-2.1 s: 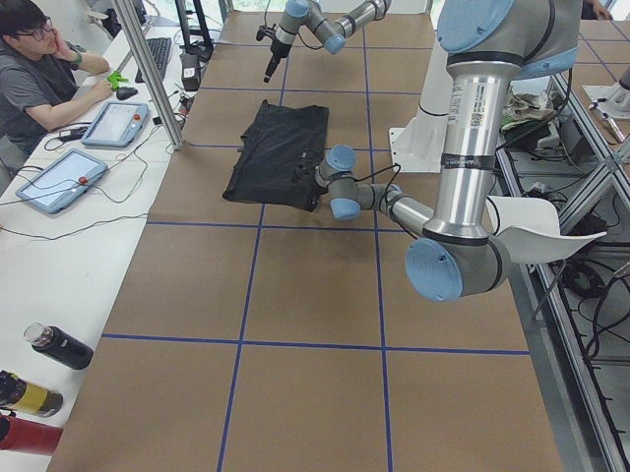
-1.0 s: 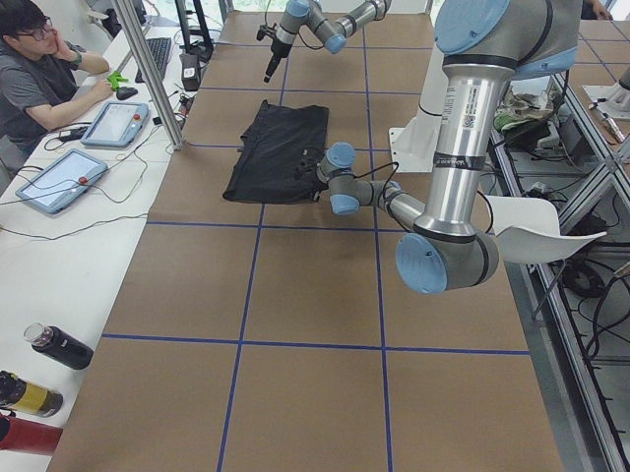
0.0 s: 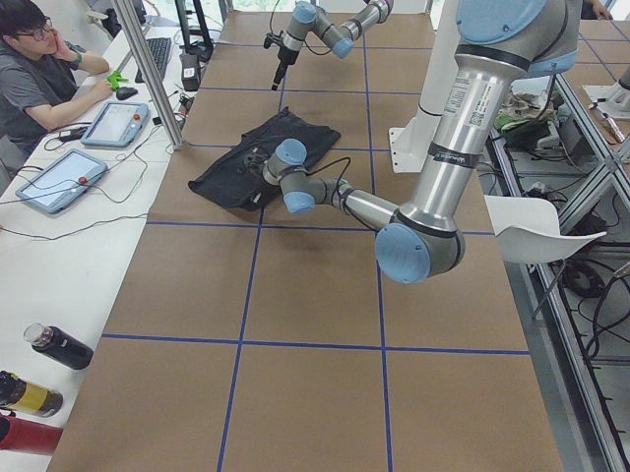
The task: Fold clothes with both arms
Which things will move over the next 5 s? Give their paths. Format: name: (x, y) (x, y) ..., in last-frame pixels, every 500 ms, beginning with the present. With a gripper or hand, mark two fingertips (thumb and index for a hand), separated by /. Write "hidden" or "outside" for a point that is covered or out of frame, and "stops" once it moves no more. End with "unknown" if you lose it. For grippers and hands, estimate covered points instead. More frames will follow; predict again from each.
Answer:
black shirt: (264, 160) (255, 165) (247, 169) (239, 174) (239, 174) (239, 174) (239, 174) (239, 174) (244, 173) (252, 171) (260, 169)
robot's left gripper: (252, 200)/(253, 199) (201, 197)/(202, 196) (183, 205)/(189, 200) (198, 213)/(216, 196) (205, 213)/(221, 195) stops
robot's right gripper: (274, 91)/(278, 82) (275, 92)/(279, 83) (278, 98)/(282, 89) (265, 113)/(271, 104) (247, 130)/(256, 121) (246, 136)/(253, 128) (247, 140)/(253, 132) (249, 142)/(254, 135) (250, 142)/(253, 138) (254, 139)/(254, 138) (284, 134)/(284, 134)

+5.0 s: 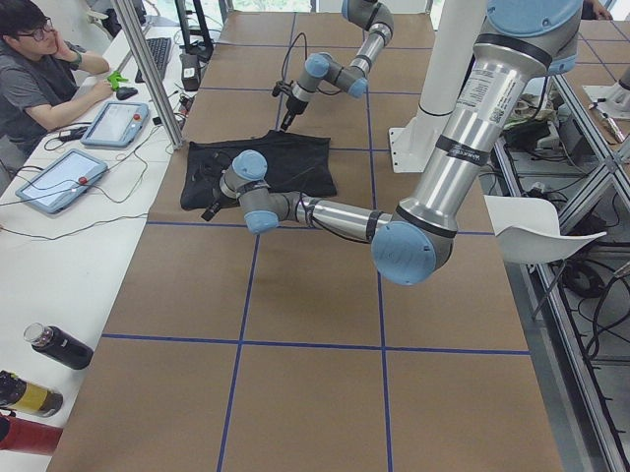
black shirt: (259, 169) (269, 164) (279, 159) (283, 156) stops
robot's right gripper: (281, 135)/(281, 135) (302, 123)/(302, 123) (303, 123)/(305, 119) (297, 130)/(301, 116) (307, 136)/(311, 118) (317, 139)/(319, 121) (318, 139)/(319, 121) (315, 134)/(315, 115) (321, 116)/(321, 97) (319, 114)/(319, 95) (309, 133)/(309, 116)

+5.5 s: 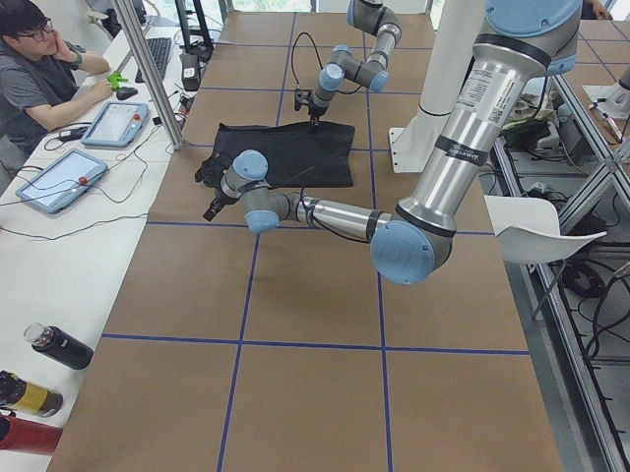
hand on the left: (106, 82)/(115, 84) (106, 82)/(115, 84) (106, 82)/(115, 84) (106, 82)/(115, 84) (107, 82)/(115, 84) (107, 82)/(116, 84) (107, 83)/(116, 85) (99, 80)/(107, 83) (91, 78)/(98, 82) stops
hand on the right: (50, 45)/(52, 29) (50, 45)/(52, 29) (50, 45)/(52, 29) (50, 45)/(52, 29) (51, 44)/(53, 28) (54, 40)/(54, 26) (57, 37)/(55, 24) (62, 64)/(59, 59) (67, 92)/(63, 97) (72, 97)/(71, 104) (77, 102)/(78, 111)
robot's left gripper: (208, 216)/(224, 197) (208, 216)/(224, 197) (208, 215)/(223, 196) (208, 215)/(224, 196) (208, 214)/(224, 195) (220, 197)/(231, 176) (281, 158)/(287, 135) (319, 167)/(321, 146) (337, 181)/(337, 161) (341, 183)/(341, 168) (344, 180)/(344, 168)
robot's right gripper: (310, 134)/(310, 116) (313, 134)/(312, 116) (313, 133)/(312, 115) (300, 119)/(298, 101) (294, 110)/(293, 92) (290, 101)/(292, 86) (295, 97)/(297, 88) stops

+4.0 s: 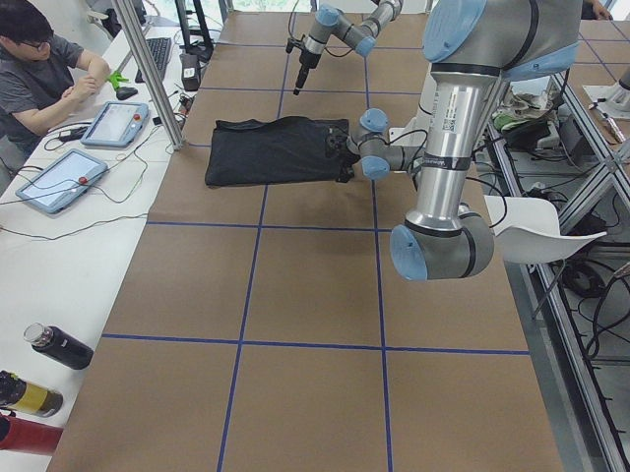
hand on the left: (91, 78)/(98, 82) (90, 77)/(98, 83) (90, 77)/(98, 83) (90, 77)/(98, 84) (90, 78)/(98, 84) (90, 79)/(99, 84) (90, 78)/(99, 83) (92, 78)/(100, 83) (94, 80)/(102, 85) (83, 75)/(89, 78) (56, 63)/(57, 63)
hand on the right: (67, 91)/(63, 96) (72, 97)/(71, 104) (77, 102)/(78, 111) stops
robot's left gripper: (337, 181)/(337, 161) (341, 183)/(341, 168) (344, 180)/(344, 168) (346, 176)/(346, 168) (346, 175)/(346, 172) (346, 173)/(346, 172) stops
robot's right gripper: (295, 95)/(298, 86) (296, 95)/(298, 86) (296, 95)/(298, 86) (296, 95)/(298, 87) (296, 95)/(298, 87) (296, 96)/(298, 87) (303, 107)/(309, 99) (320, 122)/(328, 115) (324, 130)/(331, 122) (322, 135)/(329, 128) (323, 136)/(328, 130)

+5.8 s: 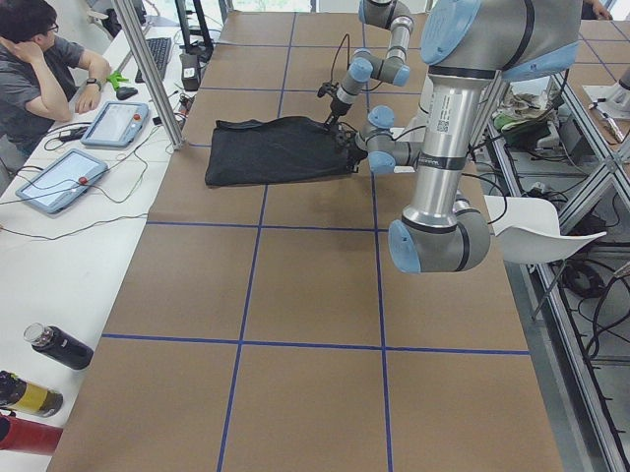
black shirt: (281, 151) (288, 149) (295, 146) (296, 145) (291, 147) (286, 148) (281, 149) (277, 150) (274, 150) stops
robot's left gripper: (346, 169)/(346, 169) (346, 163)/(346, 163) (353, 138)/(353, 138) (354, 125)/(354, 125) (332, 122)/(332, 122) (301, 124)/(301, 123) (265, 135)/(265, 135) (245, 153)/(245, 153) (242, 162)/(242, 160) (241, 165)/(246, 150) (242, 168)/(251, 150)
robot's right gripper: (325, 134)/(325, 133) (323, 131)/(323, 131) (330, 116)/(330, 115) (347, 104)/(347, 103) (333, 99)/(333, 99) (312, 98)/(312, 98) (288, 103)/(288, 103) (266, 117)/(267, 116) (259, 117)/(260, 117) (247, 111)/(256, 104) (262, 129)/(271, 119)

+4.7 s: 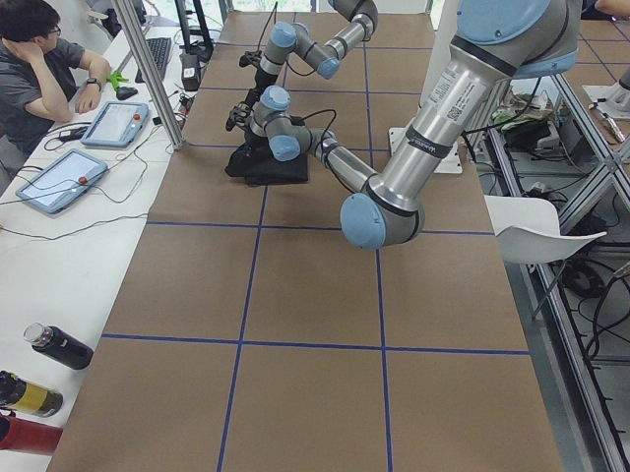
hand on the left: (17, 46)/(9, 40) (18, 47)/(10, 44) (22, 47)/(15, 47) (53, 50)/(55, 50) (74, 51)/(85, 50) (45, 45)/(57, 31) (35, 44)/(47, 31) (26, 43)/(38, 31) (38, 42)/(46, 32) (65, 51)/(69, 47) (86, 69)/(93, 74)
robot's left gripper: (241, 166)/(249, 148) (241, 168)/(251, 150) (241, 168)/(251, 150) (241, 167)/(250, 149) (241, 166)/(251, 147) (242, 164)/(252, 145) (233, 171)/(247, 154) (209, 198)/(232, 184) (220, 260)/(244, 239) (231, 314)/(250, 286) (261, 337)/(278, 304)
robot's right gripper: (248, 112)/(259, 104) (267, 136)/(275, 125) (270, 140)/(273, 132) (255, 125)/(255, 124) (230, 116)/(231, 114) (223, 113)/(228, 102) (242, 87)/(246, 73) (273, 44)/(271, 32) (300, 13)/(296, 3) (325, 2)/outside (324, 8)/outside

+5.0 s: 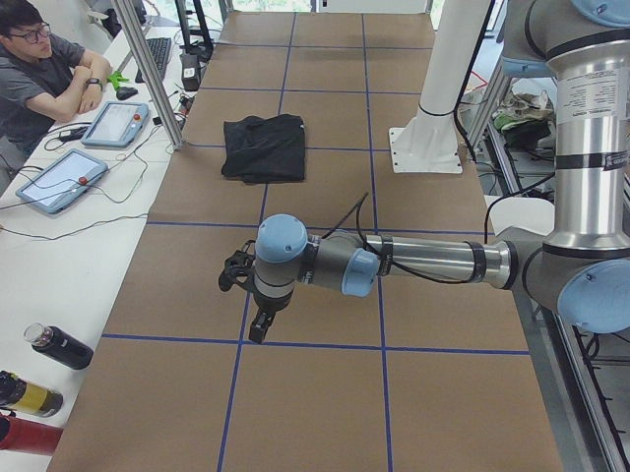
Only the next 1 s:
robot's left gripper: (259, 336)/(275, 304) (272, 340)/(287, 307) (284, 354)/(296, 319)

